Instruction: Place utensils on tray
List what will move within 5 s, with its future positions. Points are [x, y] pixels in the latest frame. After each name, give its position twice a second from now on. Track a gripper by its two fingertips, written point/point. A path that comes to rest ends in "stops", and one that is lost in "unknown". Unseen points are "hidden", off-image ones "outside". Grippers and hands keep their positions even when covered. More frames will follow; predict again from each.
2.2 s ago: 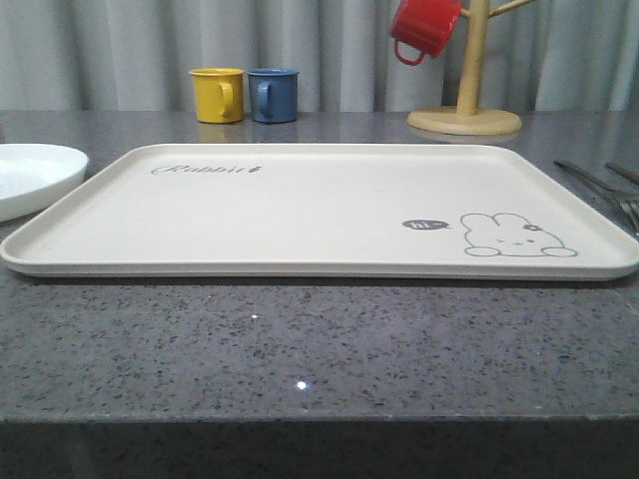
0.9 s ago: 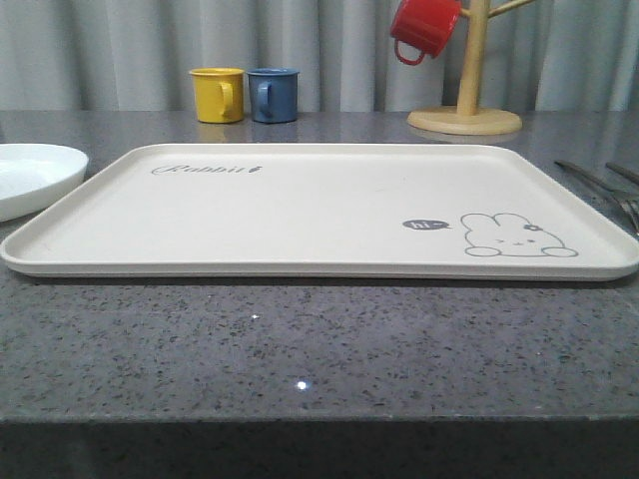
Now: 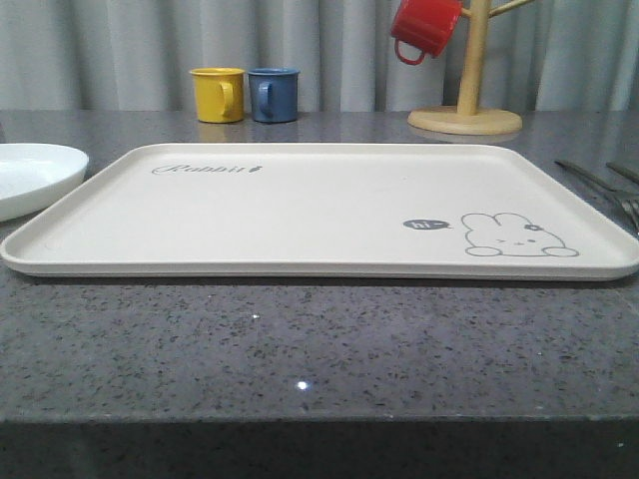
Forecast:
white round plate: [35, 180] [35, 180] [35, 180] [35, 180] [36, 179] [40, 179] [68, 131] [103, 70] [182, 165] [190, 198] [191, 202]
left gripper: outside outside outside outside outside outside outside outside [98, 138]/[82, 147] [131, 164]/[89, 180] outside

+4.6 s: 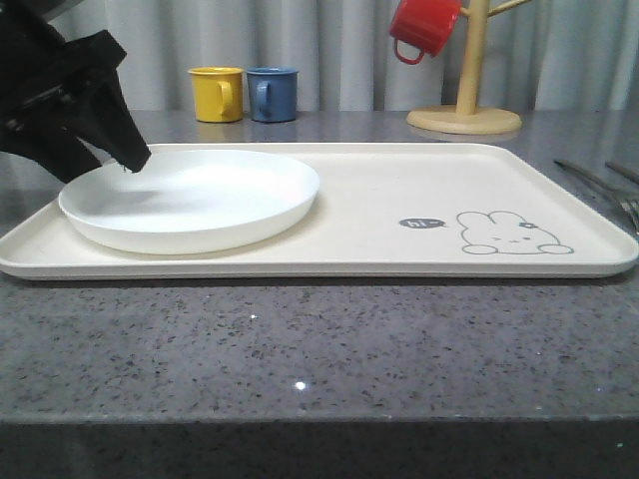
metal fork: [608, 191] [608, 191] [608, 191] [608, 191] [608, 191] [608, 191] [607, 190] [555, 178] [503, 166] [438, 172] [389, 204]
right gripper: outside outside outside outside outside outside [591, 171]/[634, 169] [534, 165]/[567, 165] [477, 160]/[500, 161] [413, 171]/[427, 172] [371, 193]/[394, 195]

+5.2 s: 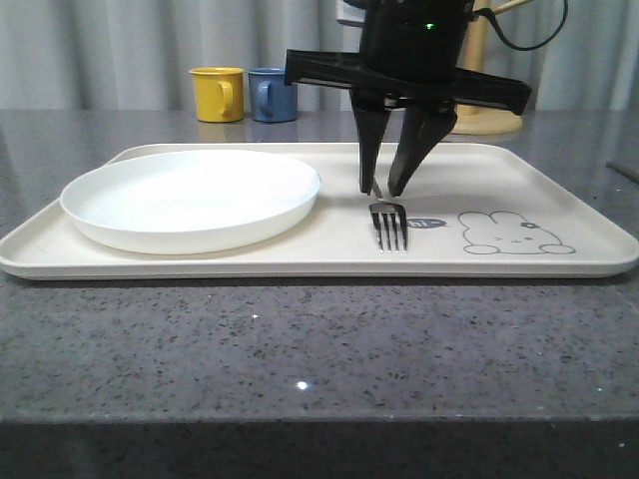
pair of metal chopsticks: [625, 173] [625, 173] [625, 173] [625, 173] [625, 173] [523, 140] [453, 200] [446, 213] stops
right gripper: [365, 191]/[394, 194] [542, 82]/[572, 78] outside outside outside [523, 145]/[544, 149] [448, 198]/[472, 202] [452, 185]/[485, 188] outside outside outside

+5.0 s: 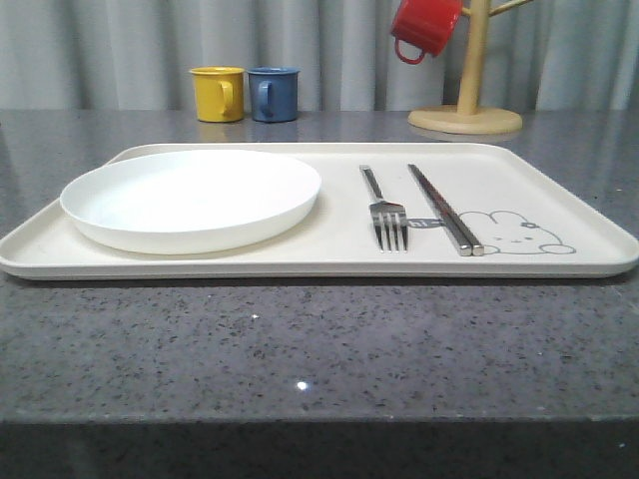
metal spoon: hidden hidden hidden [540, 192] [532, 211] stops
right gripper: outside outside outside [509, 178]/[526, 183] [505, 164]/[529, 170] [534, 59]/[562, 64] outside outside outside outside outside

